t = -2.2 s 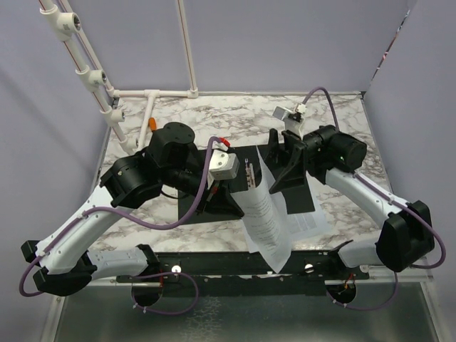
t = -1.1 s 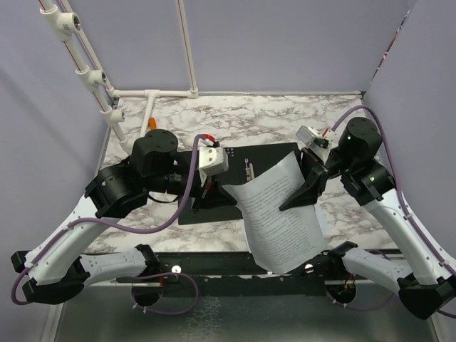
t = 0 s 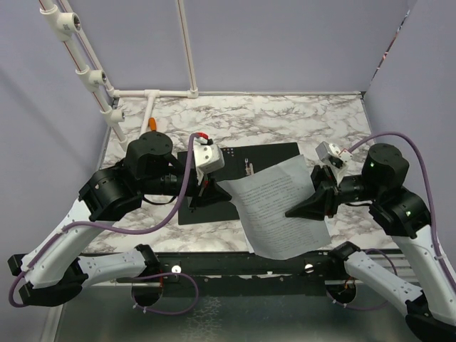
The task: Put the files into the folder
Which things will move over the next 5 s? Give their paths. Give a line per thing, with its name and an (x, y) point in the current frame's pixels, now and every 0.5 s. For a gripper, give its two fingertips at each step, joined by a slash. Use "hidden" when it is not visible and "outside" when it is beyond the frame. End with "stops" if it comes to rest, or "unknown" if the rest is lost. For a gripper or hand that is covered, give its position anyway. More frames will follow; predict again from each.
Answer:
printed paper sheet: (278, 207) (278, 207) (278, 202) (276, 187) (277, 169) (279, 159) (284, 154) (281, 161) (277, 165) (275, 168) (276, 170)
robot's left gripper: (232, 198)/(232, 198) (231, 198)/(231, 198) (231, 198)/(231, 198) (225, 171)/(236, 193) (206, 149)/(233, 163) (203, 159)/(230, 165) (200, 166)/(225, 167) (203, 174)/(226, 174) (203, 177)/(226, 177) stops
robot's right gripper: (286, 212)/(284, 205) (292, 219)/(291, 212) (292, 211)/(292, 211) (288, 188)/(288, 188) (283, 169)/(283, 169) (283, 154)/(283, 154) (290, 148)/(290, 148) (284, 154)/(284, 154) (280, 157)/(280, 157) (279, 164)/(279, 164) (285, 167)/(285, 167)

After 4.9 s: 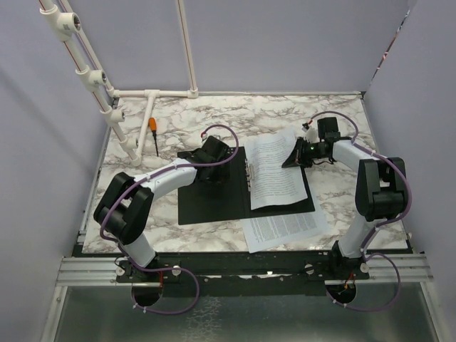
robot's right gripper: (283, 166)/(283, 166) (286, 167)/(286, 167) (283, 169)/(283, 169) (286, 170)/(286, 170) (284, 170)/(284, 170) (287, 170)/(287, 170) (285, 171)/(285, 171) (282, 171)/(289, 171) (285, 167)/(300, 167) (295, 155)/(313, 156) (275, 186)/(290, 186)

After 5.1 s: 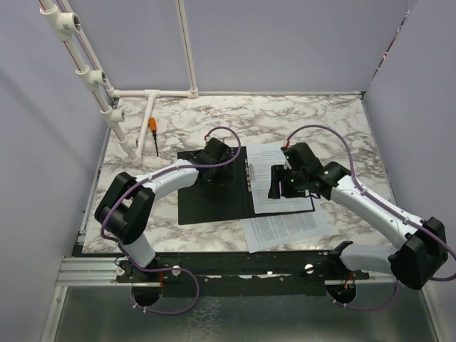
printed paper sheet: (282, 216) (282, 216) (282, 216) (282, 216) (282, 216) (283, 216) (283, 215) (283, 215) (283, 214) (286, 209) (292, 201)
robot's left gripper: (209, 183)/(231, 183) (215, 190)/(237, 191) (217, 191)/(239, 192) (217, 190)/(239, 191) (217, 190)/(239, 191) (216, 190)/(238, 191) (215, 190)/(237, 192) (218, 195)/(240, 198) (217, 197)/(239, 199) (210, 191)/(232, 190) (208, 189)/(230, 188)
robot's right gripper: (269, 196)/(284, 195) (269, 220)/(275, 220) (271, 218)/(271, 218) (271, 216)/(271, 216) (264, 214)/(272, 215) (260, 212)/(272, 214) (264, 210)/(276, 211) (271, 218)/(282, 218) (273, 223)/(284, 223) (282, 217)/(292, 219) (302, 210)/(310, 214)

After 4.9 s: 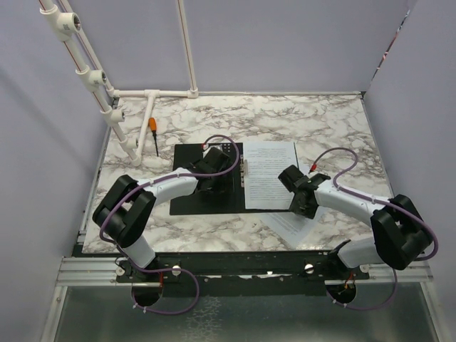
printed paper sheet: (290, 202) (299, 194) (311, 184) (322, 178) (325, 178) stops
robot's left gripper: (208, 190)/(230, 188) (206, 189)/(228, 187) (204, 188)/(226, 186) (200, 189)/(222, 187) (191, 194)/(213, 190) (203, 172)/(225, 168) (246, 151)/(267, 149) (289, 157)/(310, 156) (298, 169)/(318, 167) (300, 171)/(319, 169) (302, 171)/(321, 169)
robot's right gripper: (299, 211)/(307, 215) (312, 204)/(319, 209) (321, 193)/(327, 199) (337, 185)/(342, 191) (338, 185)/(343, 191) (345, 167)/(351, 175) (344, 147)/(359, 161) (343, 148)/(359, 161) (342, 156)/(358, 170) (340, 163)/(355, 177) (331, 170)/(344, 184)

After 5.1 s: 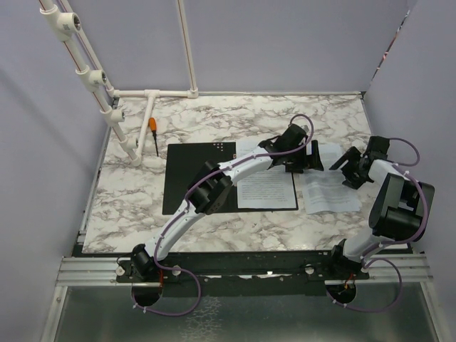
printed paper sheet: (327, 177) (330, 176) (327, 173) (324, 171) (321, 168) (309, 154) (295, 145) (285, 146) (284, 149) stops
robot's left gripper: (302, 171)/(321, 169) (305, 173)/(321, 171) (311, 175)/(315, 175) (312, 177)/(312, 177) (315, 165)/(315, 165) (304, 143)/(304, 143) (288, 143)/(288, 143) (274, 145)/(274, 145) (271, 148)/(271, 148) (268, 148)/(268, 148) (266, 149)/(268, 148)
robot's right gripper: (330, 169)/(342, 182) (326, 166)/(336, 179) (325, 168)/(333, 180) (327, 169)/(336, 181) (337, 151)/(347, 163) (336, 136)/(346, 148) (310, 133)/(318, 141) (297, 136)/(302, 140) (289, 143)/(289, 143) (284, 147)/(284, 147) (284, 147)/(284, 147)

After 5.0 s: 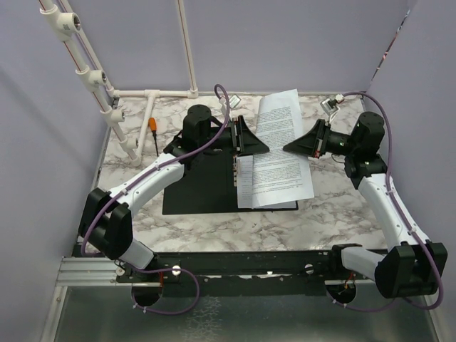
printed paper sheet: (281, 149) (286, 143) (285, 140) (274, 139) (261, 139) (259, 141) (262, 141) (260, 142) (255, 144) (253, 145) (252, 147)
robot's left gripper: (265, 149)/(269, 148) (239, 141)/(245, 135) (239, 138)/(241, 136) (240, 138)/(237, 138) (241, 145)/(231, 147) (239, 148)/(237, 148) (241, 149)/(241, 149) stops
robot's right gripper: (284, 147)/(284, 147) (289, 144)/(289, 144) (291, 139)/(291, 139) (283, 139)/(283, 139) (273, 137)/(273, 137) (277, 138)/(277, 138) (278, 140)/(278, 140) (270, 143)/(270, 143) (265, 144)/(265, 144) stops

